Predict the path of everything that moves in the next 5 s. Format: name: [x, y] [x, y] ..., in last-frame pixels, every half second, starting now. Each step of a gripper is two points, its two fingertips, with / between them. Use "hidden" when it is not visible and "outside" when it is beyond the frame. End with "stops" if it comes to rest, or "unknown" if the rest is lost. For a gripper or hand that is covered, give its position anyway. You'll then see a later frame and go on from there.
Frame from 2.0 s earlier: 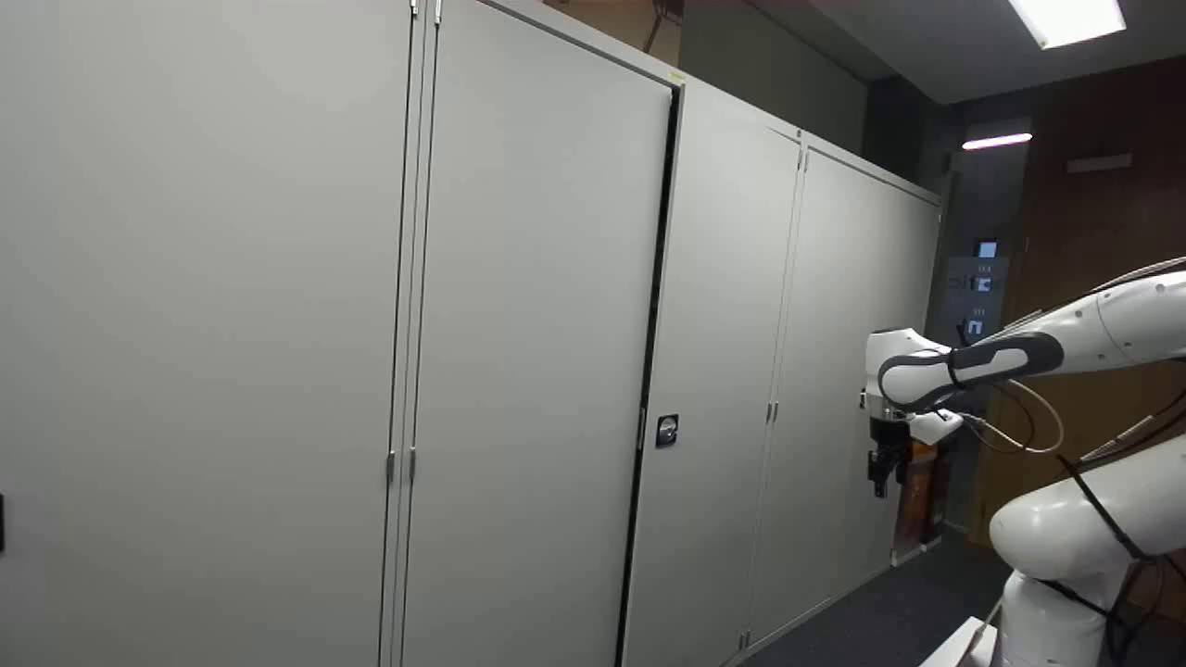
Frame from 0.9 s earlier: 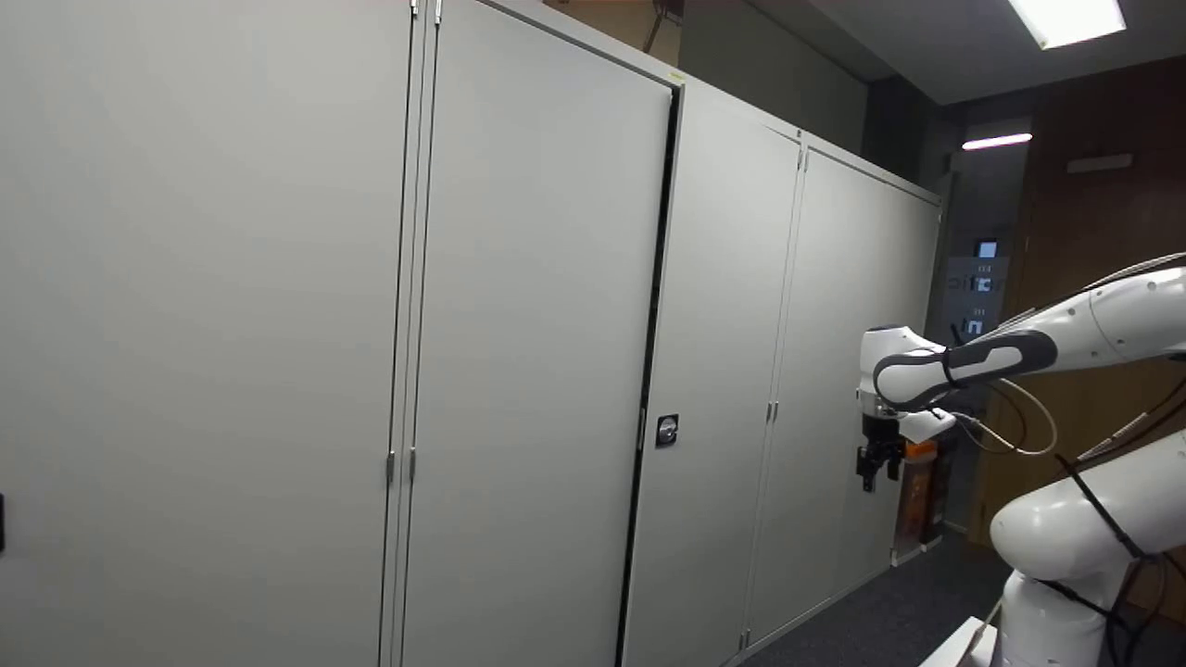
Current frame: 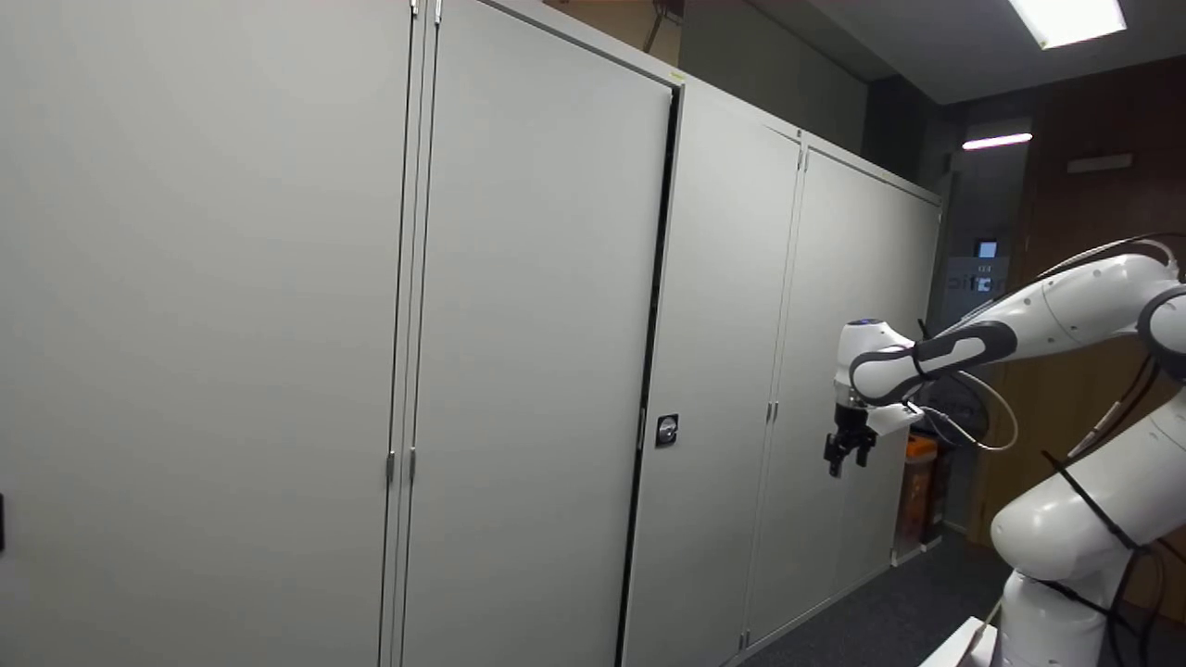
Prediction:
gripper: [859, 464]/[835, 476] [843, 451]/[818, 461] [826, 435]/[800, 444] [811, 421]/[785, 430] [800, 407]/[772, 415] [788, 391]/[760, 400] [774, 376]/[746, 383] [761, 364]/[732, 371] [749, 353]/[719, 361] [733, 344]/[702, 351] [720, 340]/[689, 345]

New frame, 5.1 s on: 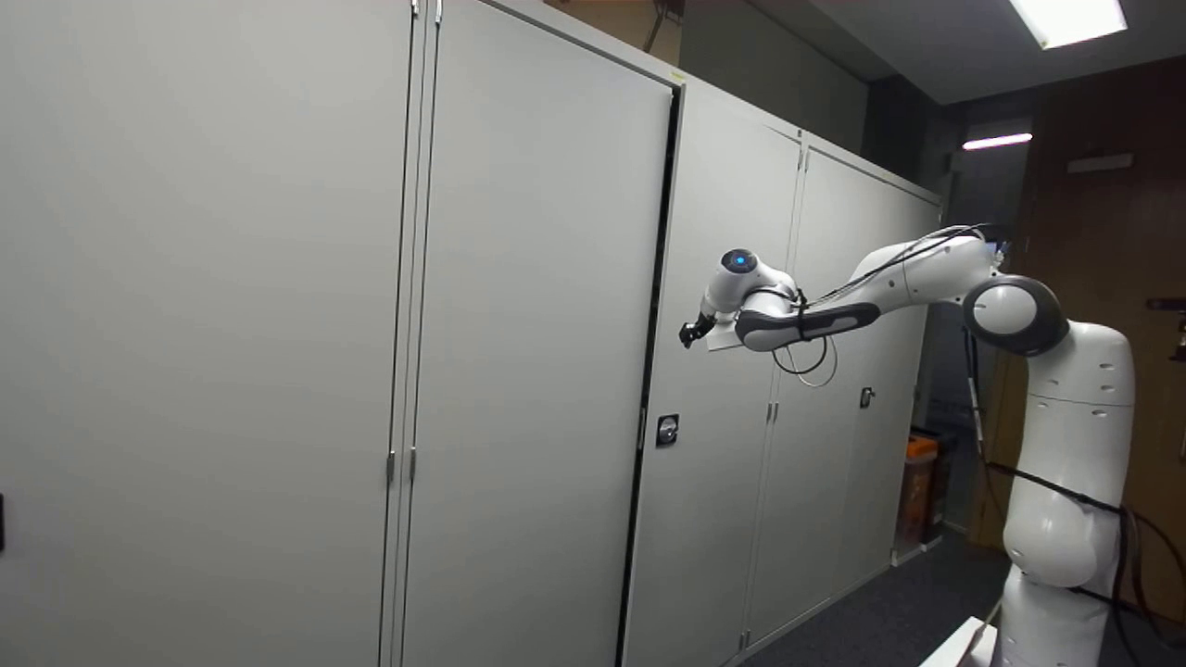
gripper: [718, 339]/[687, 344] [708, 333]/[678, 338] [698, 328]/[667, 332] [689, 325]/[659, 328] [686, 325]/[655, 328] [686, 326]/[655, 329] stops

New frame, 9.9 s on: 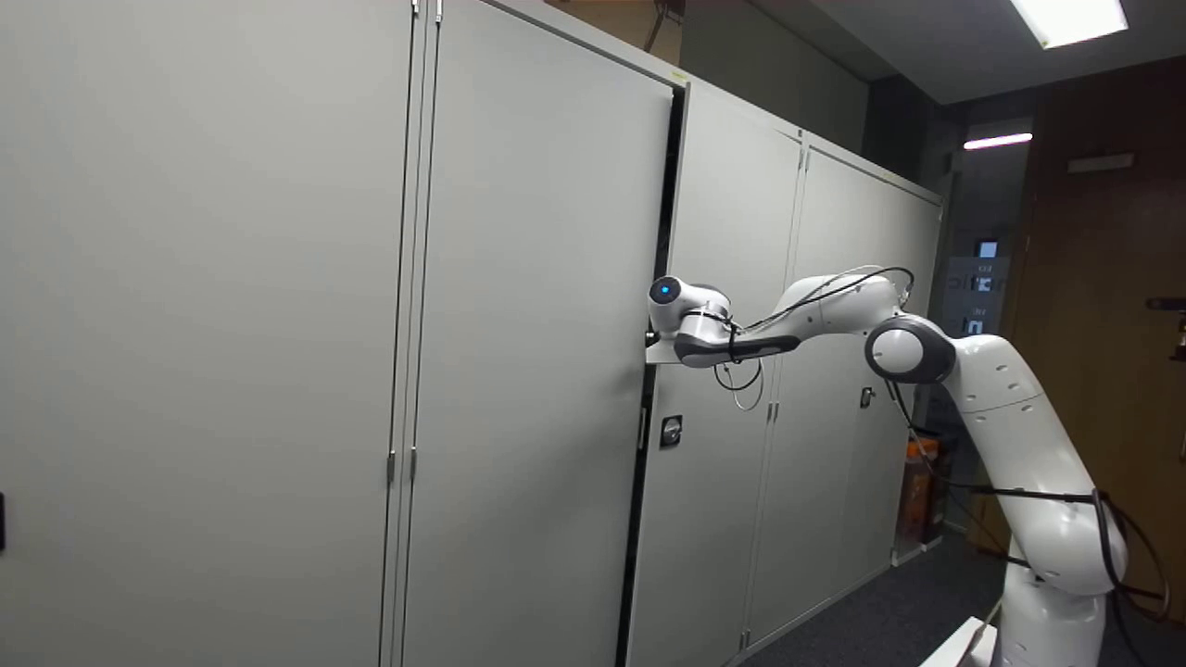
grey metal cabinet door: [710, 396] [713, 398] [716, 398] [719, 400] [722, 401] [726, 403] [730, 404] [734, 405] [740, 406] [745, 407] [749, 409]
gripper: [689, 348]/[658, 348] [694, 344]/[663, 345] [698, 344]/[667, 345] [703, 344]/[671, 345] [710, 345]/[678, 346] [719, 347]/[686, 348] [730, 348]/[696, 349] [738, 349]/[704, 351] [750, 351]/[715, 353] [760, 353]/[725, 354] [770, 354]/[734, 355]

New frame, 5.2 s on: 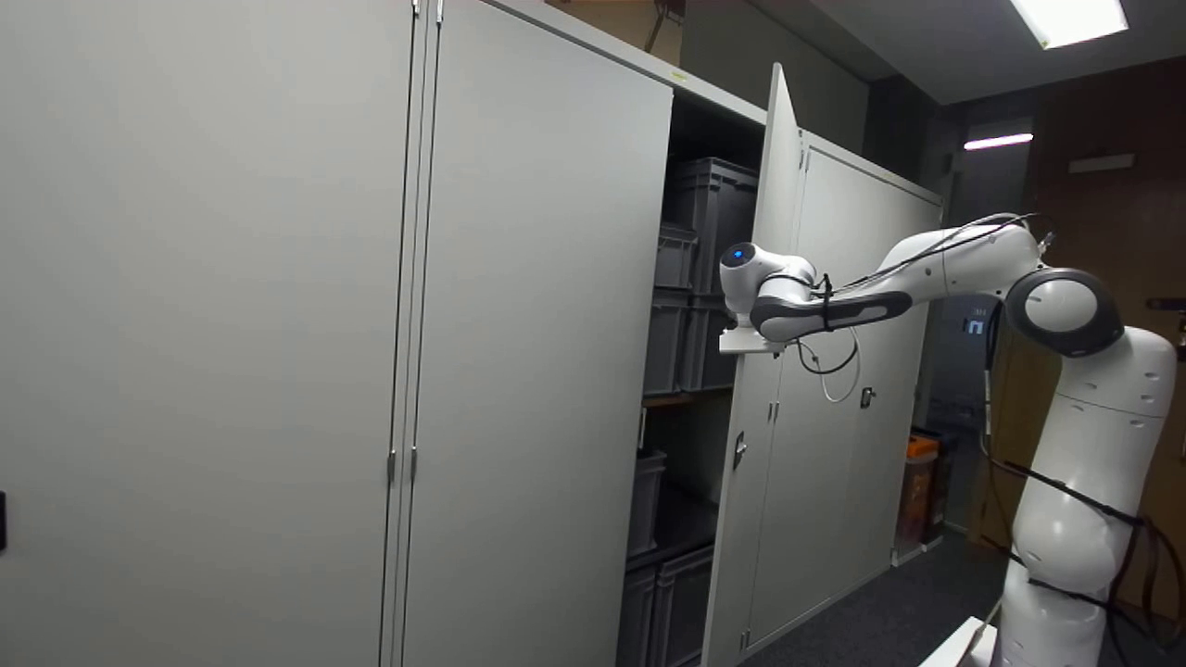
grey metal cabinet door: [751, 409] [755, 410] [760, 411] [766, 412] [771, 413] [775, 414] [781, 415] [788, 415] [793, 416] [799, 417] [806, 418]
gripper: [774, 355]/[738, 355] [782, 356]/[746, 356] [793, 358]/[756, 357] [805, 360]/[768, 359] [815, 363]/[777, 360] [824, 365]/[786, 361] [835, 368]/[796, 363] [848, 369]/[809, 364] [861, 372]/[820, 367] [871, 377]/[830, 373] [883, 379]/[841, 375]

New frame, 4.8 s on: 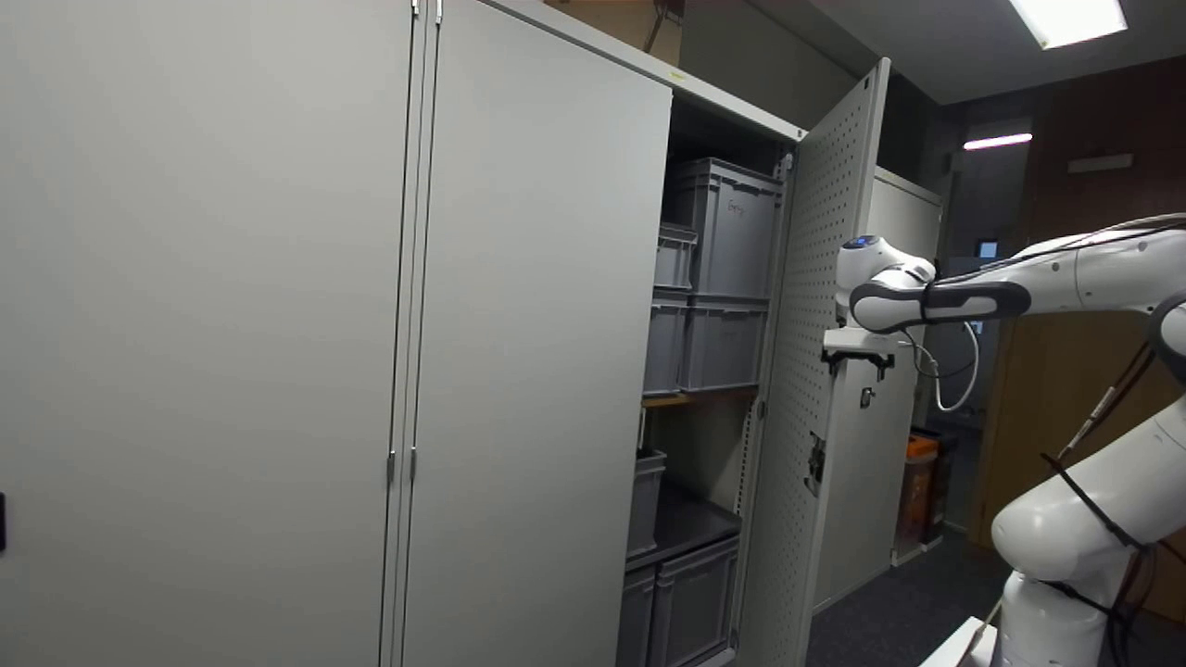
grey metal cabinet door: [802, 417] [811, 419] [819, 419] [825, 419] [830, 419] [834, 419] [837, 419] [840, 419] stops
gripper: [877, 378]/[836, 375] [893, 381]/[851, 378] [909, 387]/[867, 385] [919, 389]/[876, 386] [926, 390]/[883, 387] [935, 392]/[892, 388] [944, 393]/[900, 390] [948, 396]/[904, 392] [953, 398]/[909, 394] [959, 401]/[915, 396] [964, 402]/[920, 397]

